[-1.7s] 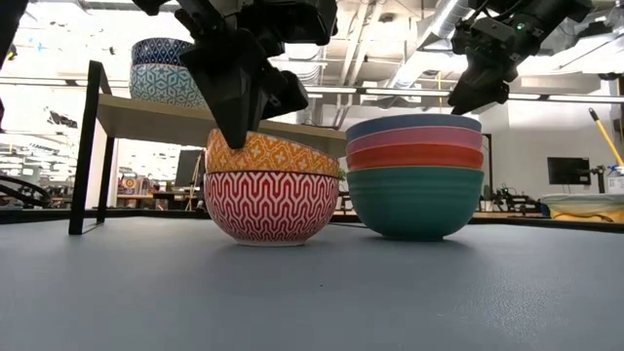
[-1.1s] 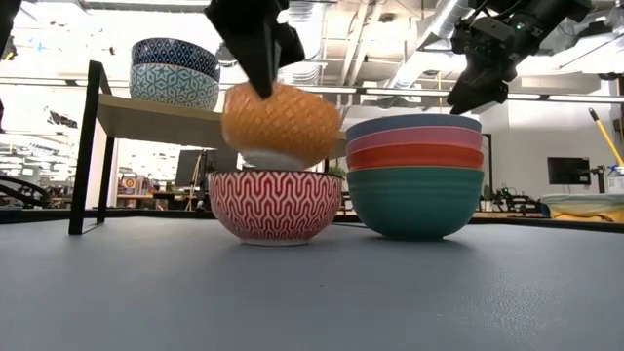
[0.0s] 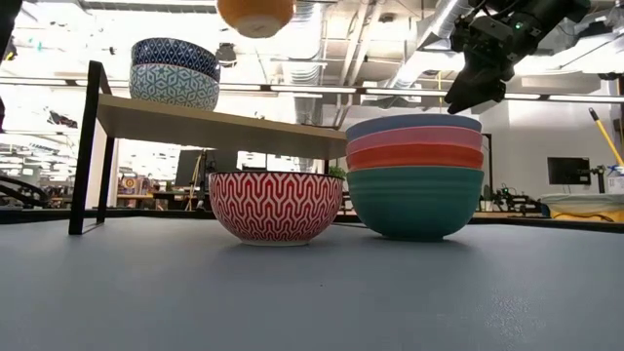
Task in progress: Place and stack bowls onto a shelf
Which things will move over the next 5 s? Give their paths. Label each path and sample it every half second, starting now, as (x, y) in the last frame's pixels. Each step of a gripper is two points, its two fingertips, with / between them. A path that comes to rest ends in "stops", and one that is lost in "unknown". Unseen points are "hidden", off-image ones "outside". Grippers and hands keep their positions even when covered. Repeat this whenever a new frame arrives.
orange patterned bowl: (256, 6) (245, 14) hidden (181, 27) (181, 36) (181, 41) (183, 28) (181, 22) (179, 39) (177, 52) (175, 53)
robot's left gripper: outside outside outside (195, 8)/(195, 8) (190, 21)/(190, 21) (191, 24)/(191, 24) (195, 2)/(195, 2) outside (191, 24)/(191, 24) (186, 29)/(186, 29) (181, 36)/(181, 33)

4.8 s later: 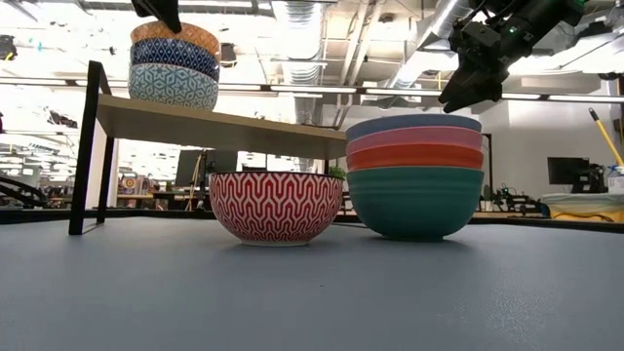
red and white patterned bowl: (276, 208) (276, 208) (276, 208) (276, 208) (276, 208) (276, 208) (276, 208) (276, 208) (274, 207) (275, 135) (284, 37)
robot's left gripper: (181, 32)/(181, 31) (185, 39)/(184, 34) (186, 31)/(186, 20) outside (291, 23)/(285, 6) (275, 107)/(259, 90) (259, 153)/(242, 141) (257, 195)/(239, 192) (241, 211)/(235, 210) (243, 139)/(243, 139) outside

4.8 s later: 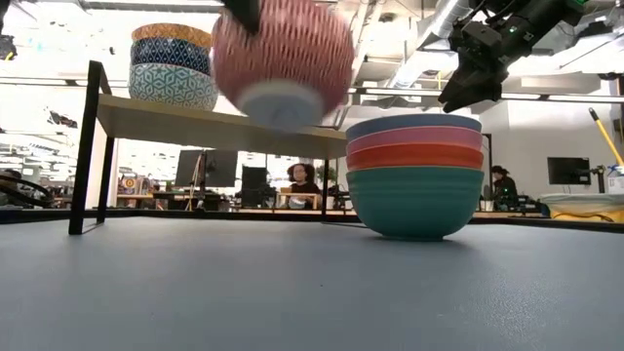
red and white patterned bowl: (283, 61) (287, 1) hidden (177, 19) (176, 28) (175, 34) stops
robot's left gripper: (256, 30)/(255, 30) outside outside (192, 10)/(192, 10) (188, 19)/(188, 19) (184, 23)/(184, 23) (182, 27)/(181, 20) (180, 20)/(179, 7) outside outside outside
robot's right gripper: (442, 99)/(446, 109) (442, 99)/(446, 109) (441, 99)/(446, 109) (441, 100)/(447, 110) (441, 100)/(447, 110) (441, 100)/(447, 110) (441, 100)/(447, 110) (441, 100)/(447, 110) (437, 100)/(440, 110) (425, 110)/(431, 120) (438, 97)/(442, 107)

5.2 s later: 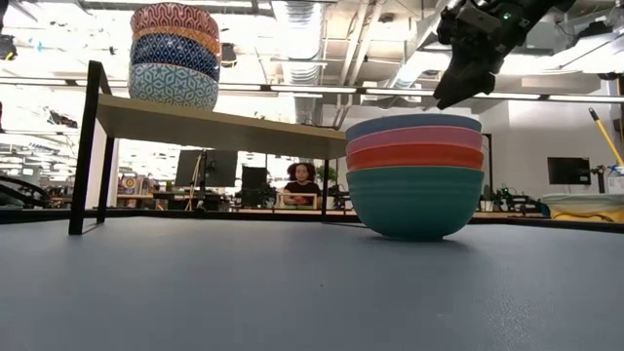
plain blue bowl: (413, 151) (413, 151) (413, 151) (413, 151) (413, 151) (413, 151) (413, 151) (413, 151) (381, 152) (374, 115) (354, 80)
plain pink bowl: (414, 164) (414, 164) (414, 164) (414, 164) (414, 164) (414, 164) (414, 164) (414, 164) (384, 164) (396, 160) (409, 161)
plain red-orange bowl: (414, 181) (414, 181) (414, 181) (414, 181) (414, 181) (414, 181) (414, 181) (414, 181) (387, 178) (398, 177) (409, 178)
plain teal bowl: (415, 202) (415, 202) (415, 202) (415, 202) (415, 202) (415, 202) (415, 202) (415, 202) (391, 197) (400, 198) (410, 201)
robot's left gripper: outside outside outside outside (425, 55)/(435, 41) (405, 104)/(412, 97) (398, 116)/(403, 112) (393, 122)/(395, 120) (389, 127)/(389, 127) (410, 71)/(410, 71) (380, 36)/(380, 36)
robot's right gripper: (438, 97)/(442, 107) (437, 95)/(441, 105) (420, 5)/(424, 24) outside/(430, 2) (438, 3)/(441, 17) stops

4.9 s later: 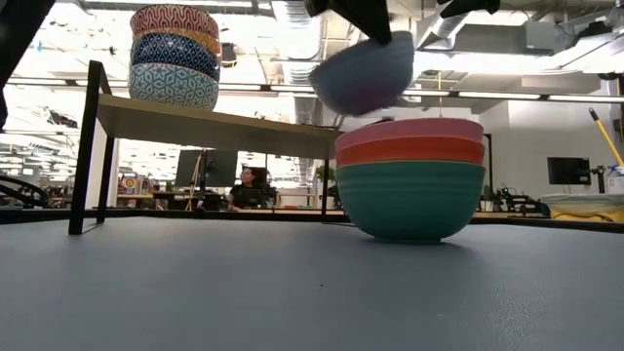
plain blue bowl: (364, 76) (315, 95) (296, 107) (301, 106) stops
plain pink bowl: (409, 161) (409, 161) (409, 161) (409, 161) (409, 161) (409, 161) (409, 161) (409, 161) (409, 161) (401, 161) (393, 161)
plain red-orange bowl: (409, 178) (409, 178) (409, 178) (409, 178) (409, 178) (409, 178) (409, 178) (409, 178) (409, 178) (402, 178) (395, 177)
plain teal bowl: (410, 201) (410, 201) (410, 201) (410, 201) (410, 201) (410, 201) (410, 201) (410, 201) (410, 201) (404, 200) (397, 199)
robot's left gripper: (388, 39)/(388, 39) (340, 72)/(340, 72) (318, 92)/(318, 92) (317, 91)/(318, 90) (325, 62)/(332, 59) outside (389, 78)/(392, 69) (402, 107)/(404, 98) (399, 118)/(401, 110) (391, 136)/(393, 130) (390, 135)/(391, 132)

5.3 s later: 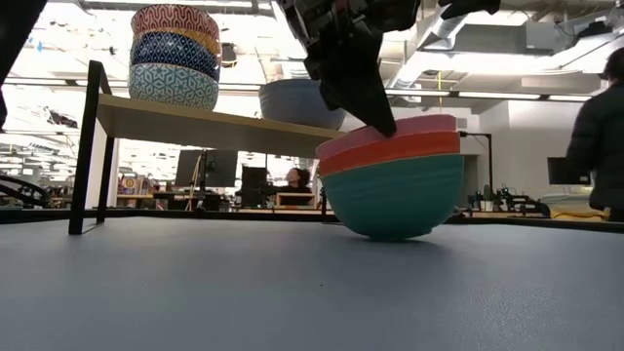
plain pink bowl: (388, 161) (378, 146) (380, 106) (387, 68) (360, 20) (308, 58) (303, 76) (305, 81) (304, 85) stops
plain red-orange bowl: (391, 176) (382, 170) (383, 166) (382, 173) stops
plain teal bowl: (393, 198) (384, 193) (383, 189) (383, 198) stops
robot's left gripper: (391, 133)/(391, 133) (388, 106)/(388, 106) (385, 71)/(385, 71) (409, 3)/(409, 3) outside (320, 40)/(320, 40) (319, 54)/(319, 54) (318, 68)/(318, 68) (315, 70)/(317, 67) (325, 34)/(329, 28) outside

